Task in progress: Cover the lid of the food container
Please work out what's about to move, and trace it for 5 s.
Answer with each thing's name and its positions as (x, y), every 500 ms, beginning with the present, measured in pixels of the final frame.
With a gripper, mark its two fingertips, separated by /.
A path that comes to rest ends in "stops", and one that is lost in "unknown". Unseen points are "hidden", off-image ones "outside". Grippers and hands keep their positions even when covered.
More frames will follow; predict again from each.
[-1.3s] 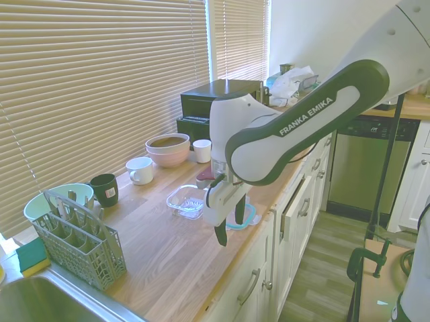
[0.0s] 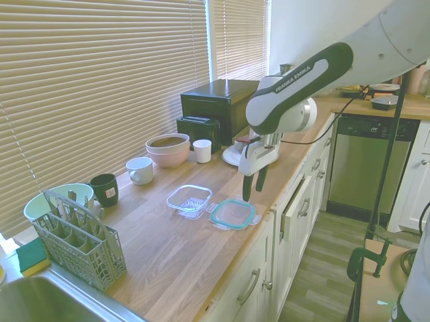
clear lid with teal rim: (233, 214) (233, 214) (233, 214) (233, 214) (231, 216) (230, 218) (229, 219) (235, 205) (247, 184) (239, 161) (222, 158)
gripper: (257, 190)/(246, 198) (248, 188)/(238, 193) (243, 200)/(233, 204) (242, 201)/(233, 204) (243, 203)/(236, 205) (243, 204)/(240, 205) (240, 205)/(240, 205) (244, 184)/(244, 184) (248, 163)/(248, 163) (240, 140)/(240, 140) (220, 138)/(220, 138)

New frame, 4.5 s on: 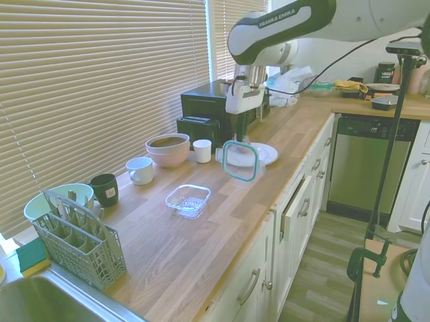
clear lid with teal rim: (240, 161) (223, 158) (212, 164) (201, 170) (192, 174) (186, 177) (182, 182) (185, 187) (188, 189) stops
gripper: (241, 141)/(241, 141) (221, 138)/(221, 138) (206, 143)/(206, 143) (193, 154)/(193, 154) (185, 154)/(185, 154) (176, 164)/(176, 164) (168, 179)/(168, 179) (173, 192)/(173, 192) (181, 195)/(181, 195) (180, 197)/(180, 197) (178, 198)/(178, 199)

